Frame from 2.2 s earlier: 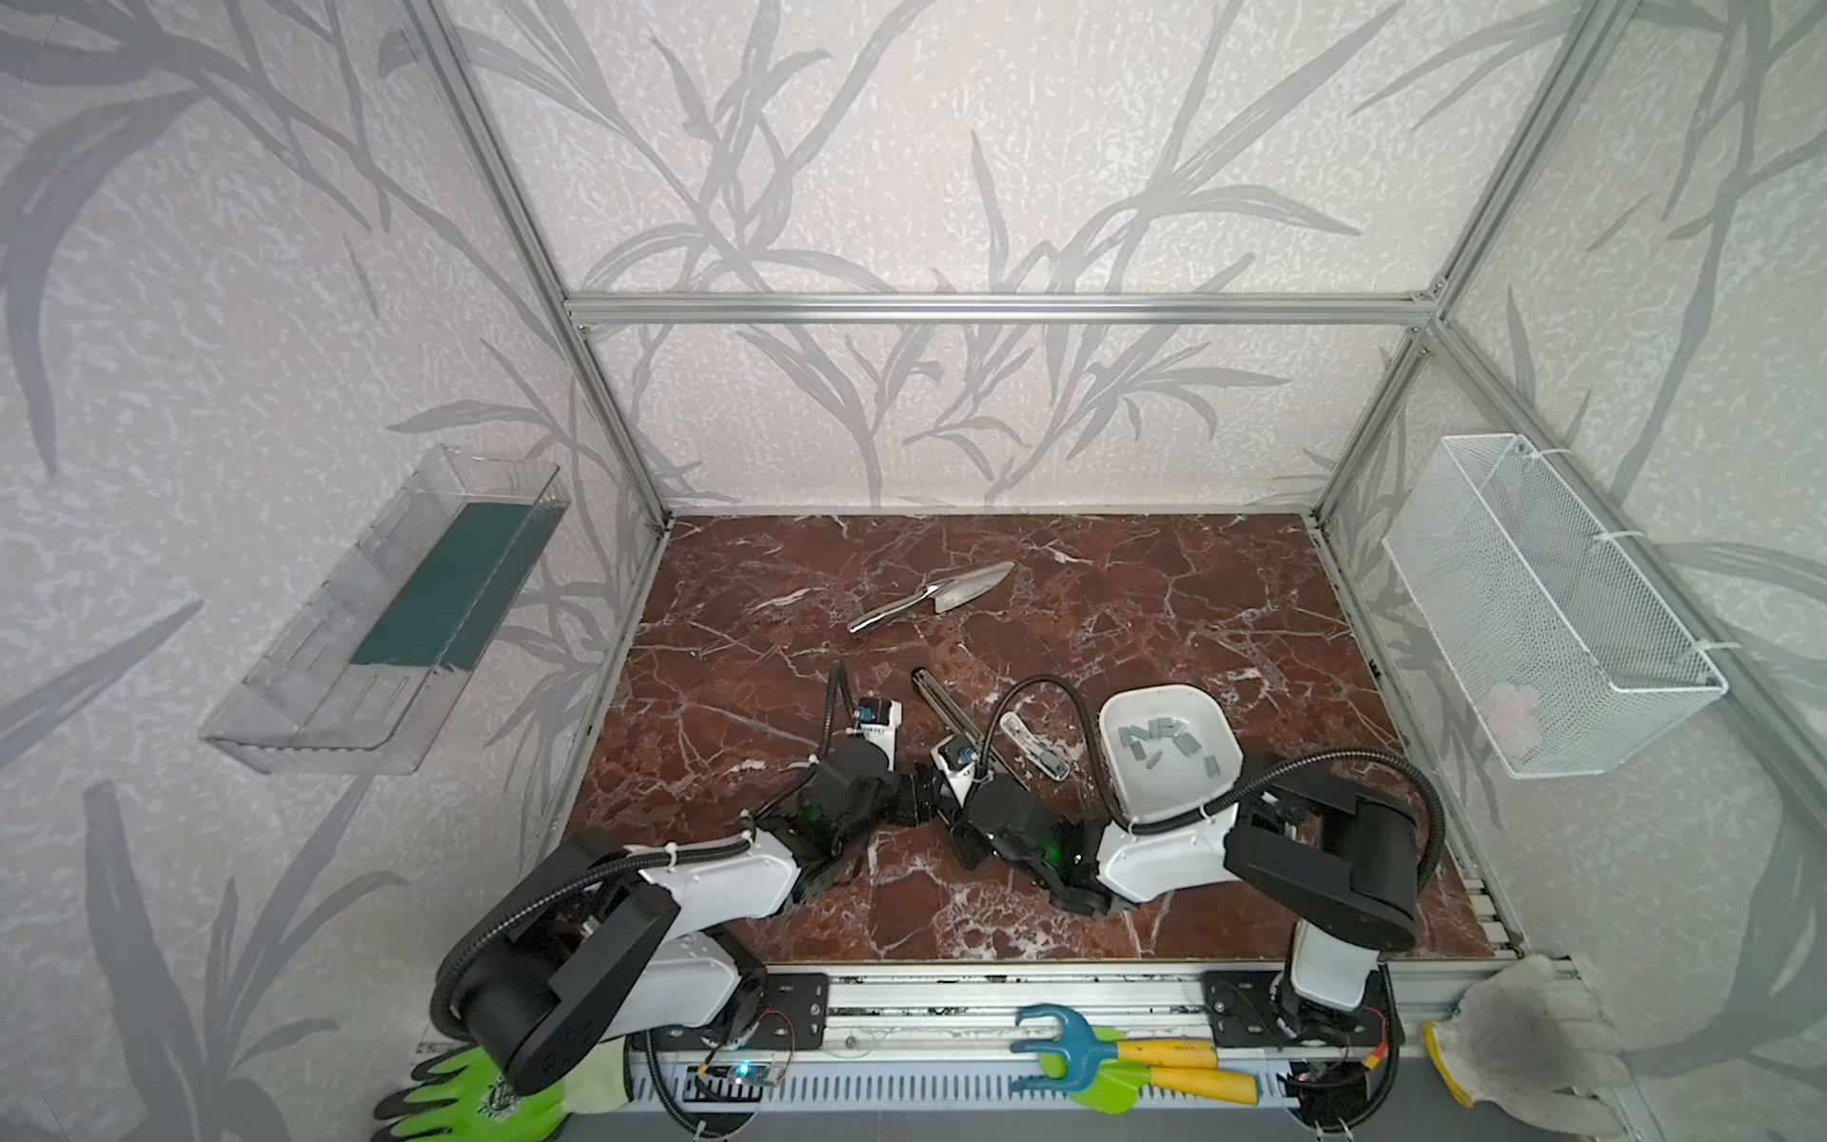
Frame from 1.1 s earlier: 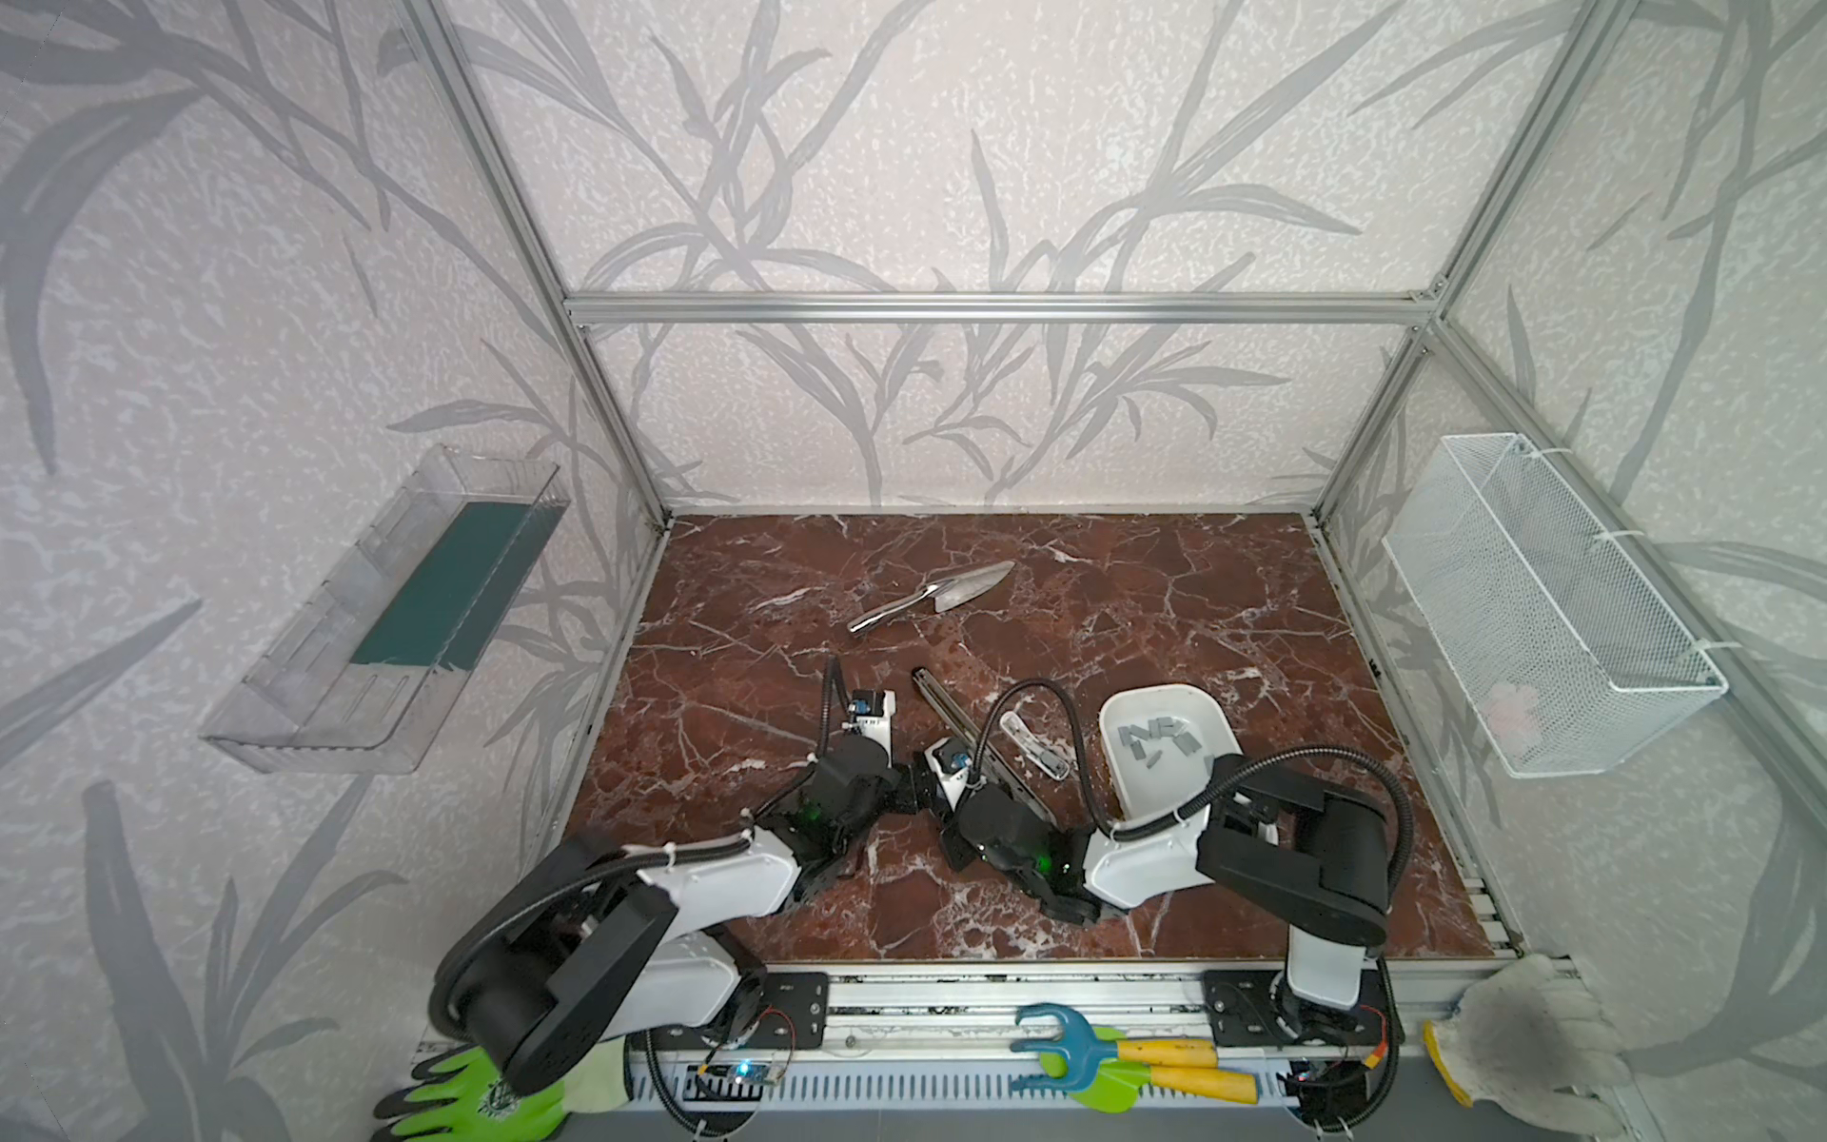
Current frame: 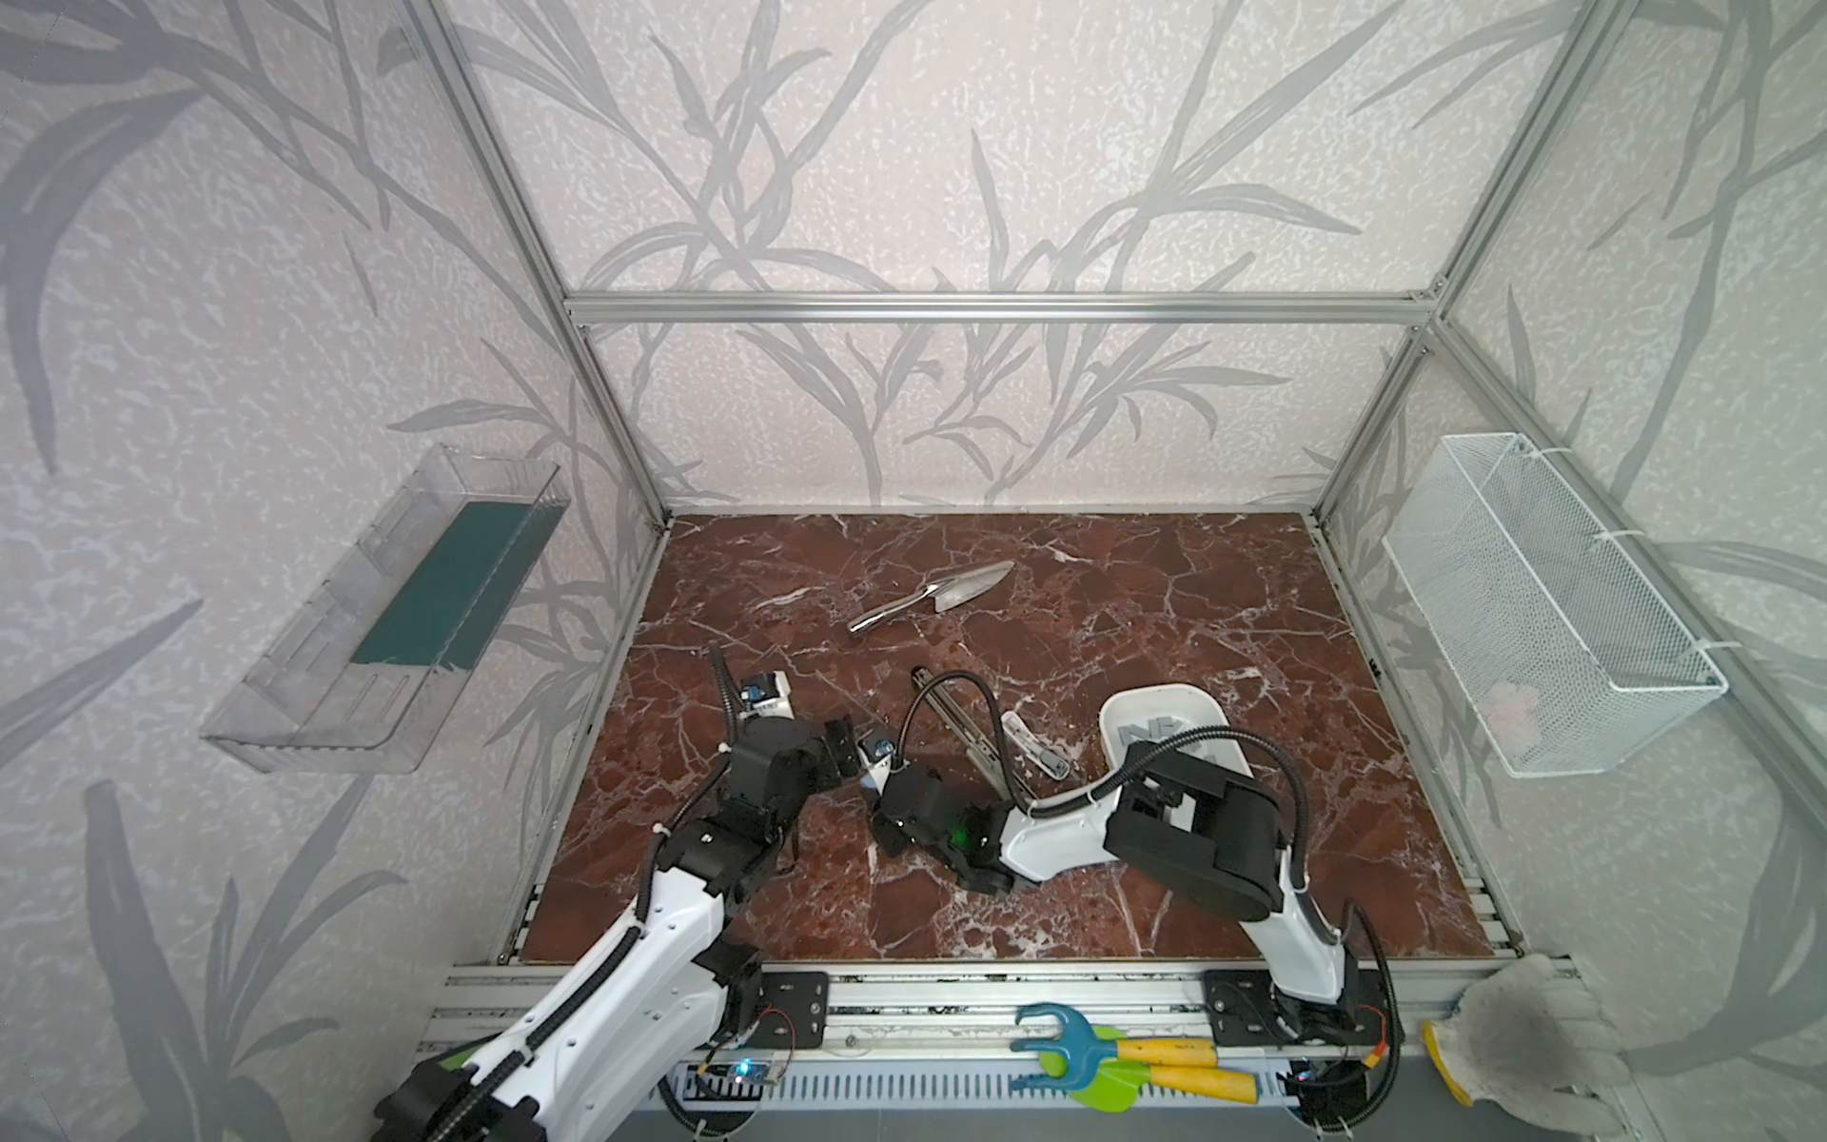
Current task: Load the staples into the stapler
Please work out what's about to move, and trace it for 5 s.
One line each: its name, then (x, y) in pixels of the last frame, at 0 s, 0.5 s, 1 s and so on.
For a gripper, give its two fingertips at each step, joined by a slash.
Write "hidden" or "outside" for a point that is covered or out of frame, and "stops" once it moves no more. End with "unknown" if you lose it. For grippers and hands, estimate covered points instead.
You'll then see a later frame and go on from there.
robot's left gripper: (795, 734)/(851, 719) (790, 730)/(855, 710) (859, 723)/(916, 718) (915, 718)/(972, 721) (919, 717)/(975, 717) (920, 726)/(974, 718) (930, 719)/(980, 704) (919, 712)/(967, 692) (906, 694)/(947, 669) (908, 676)/(943, 652) (946, 664)/(980, 659)
robot's right gripper: (862, 794)/(877, 781) (865, 803)/(895, 775) (990, 794)/(1029, 767) (1032, 820)/(1065, 797) (1021, 810)/(1035, 800) (1020, 806)/(1028, 800) (1012, 810)/(1020, 803) (1001, 817)/(1009, 812) stops

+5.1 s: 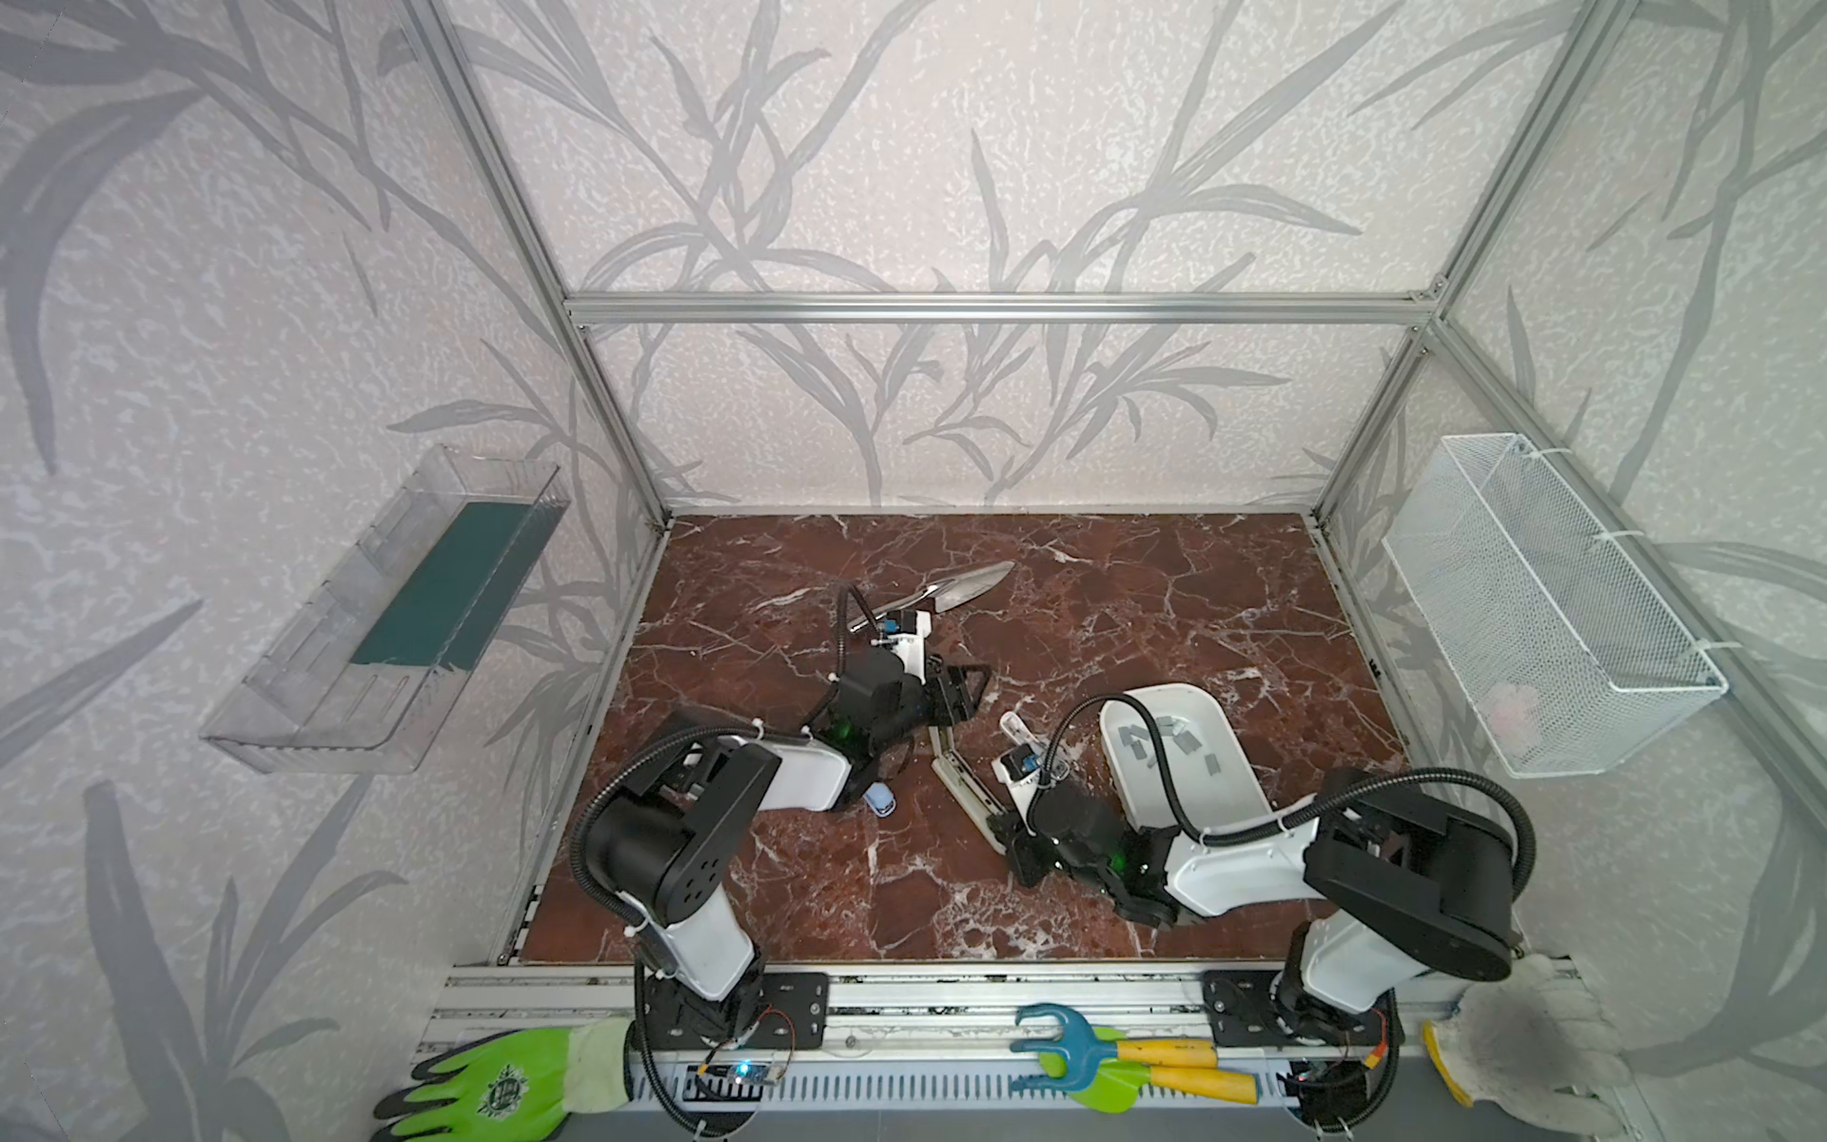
beige and black stapler: (973, 785) (982, 799) (991, 814) (995, 820) (998, 823) (1005, 827) (1012, 830) (1017, 832) (1004, 822) stops
robot's left gripper: (957, 671)/(991, 670) (971, 697)/(1006, 710) (976, 719)/(1011, 742) (974, 727)/(1015, 761) (970, 723)/(1022, 770) (981, 746)/(1026, 800) (997, 755)/(1035, 816) (1021, 757)/(1054, 819) (997, 741)/(1020, 761) stops
robot's right gripper: (989, 822)/(997, 816) (994, 821)/(1001, 815) (998, 825)/(1005, 818) (998, 825)/(1005, 817) (1001, 826)/(1008, 819) (1014, 838)/(1028, 823) (1019, 839)/(1037, 819) (1031, 836)/(1051, 814) (1034, 812)/(1042, 803) (1009, 811)/(1012, 808) (993, 818)/(995, 817)

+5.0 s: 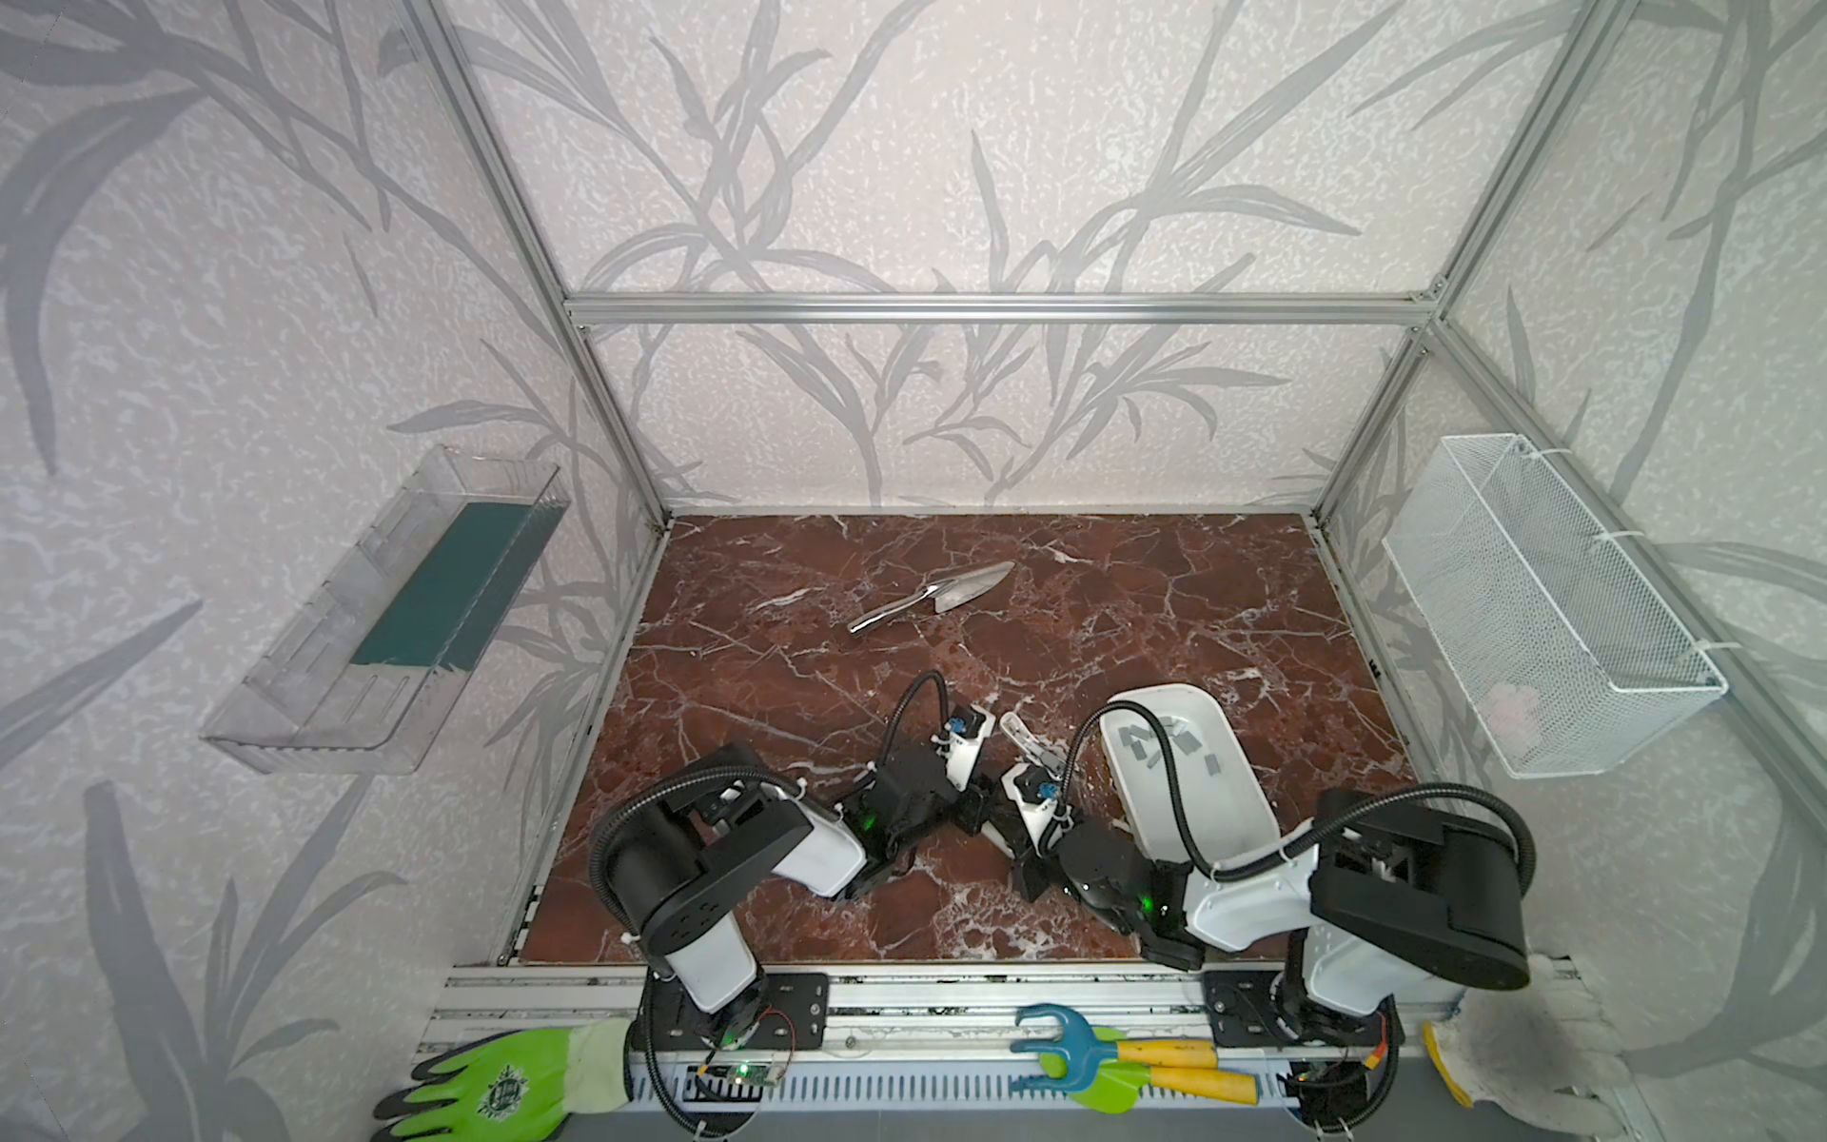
robot's left gripper: (992, 753)/(1015, 771) (993, 704)/(1031, 729) (965, 691)/(1010, 712) (961, 698)/(1006, 712) (975, 703)/(1019, 715) (977, 708)/(1021, 720) (986, 708)/(1029, 720) (996, 704)/(1041, 714) (992, 713)/(1029, 720) (1015, 716)/(1035, 722) (1039, 745)/(1054, 759)
robot's right gripper: (995, 818)/(997, 817) (982, 809)/(1007, 787) (1053, 758)/(1093, 741) (1036, 766)/(1073, 747) (1044, 781)/(1073, 766) (1034, 768)/(1056, 757) (1035, 774)/(1053, 765) (1034, 778)/(1047, 772) (1026, 778)/(1034, 773) stops

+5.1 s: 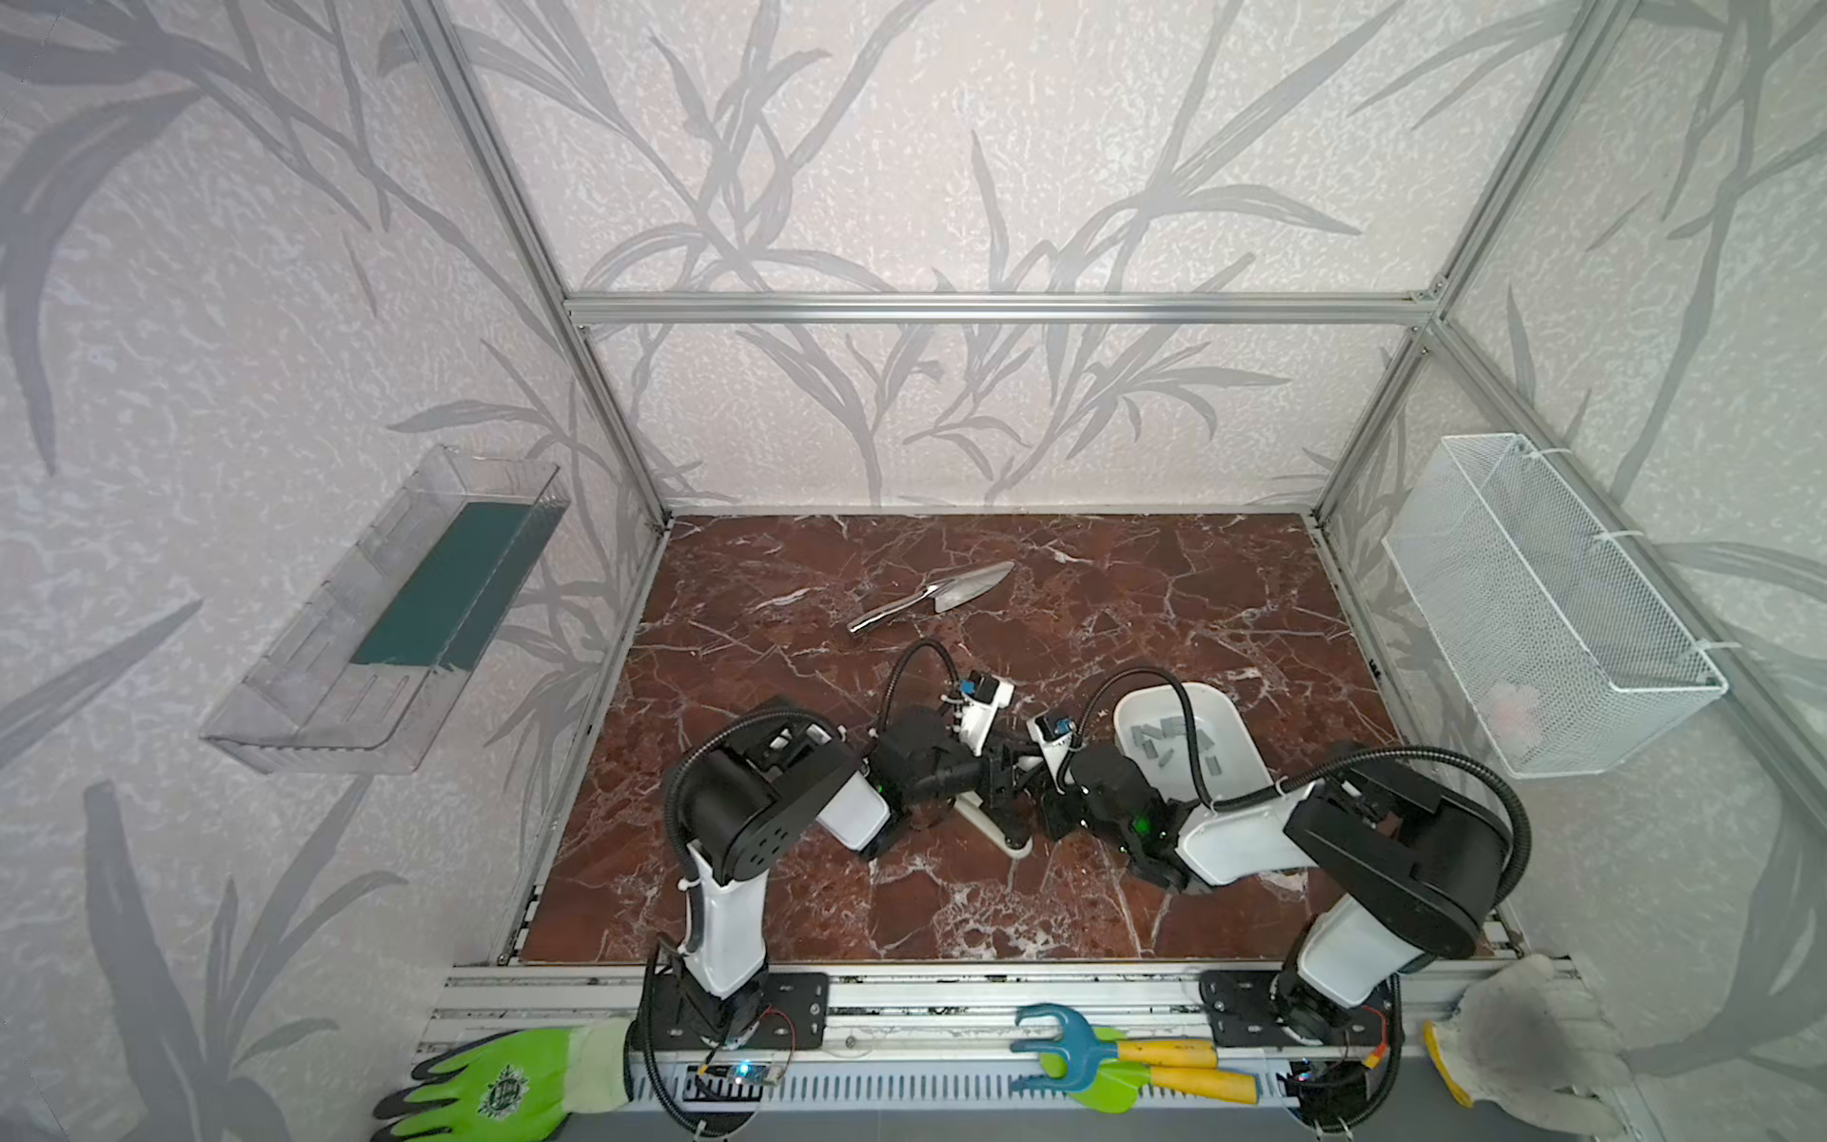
robot's left gripper: (1040, 745)/(1055, 759) (1039, 747)/(1054, 762) (1034, 718)/(1038, 721) (1023, 732)/(1024, 732) (1036, 748)/(1036, 748) (1029, 745)/(1029, 745) (1024, 742)/(1028, 745) (960, 635)/(999, 652) (719, 674)/(797, 668) (721, 690)/(792, 691) (711, 683)/(780, 673)
robot's right gripper: (1022, 778)/(1031, 772) (1040, 791)/(1061, 777) (1047, 775)/(1054, 771) (1027, 763)/(1031, 761) (1024, 767)/(1029, 765) (1018, 763)/(1022, 761) (1014, 763)/(1023, 760) (1007, 697)/(1070, 681) (1279, 675)/(1354, 707) (1242, 677)/(1314, 698) (1181, 663)/(1248, 660)

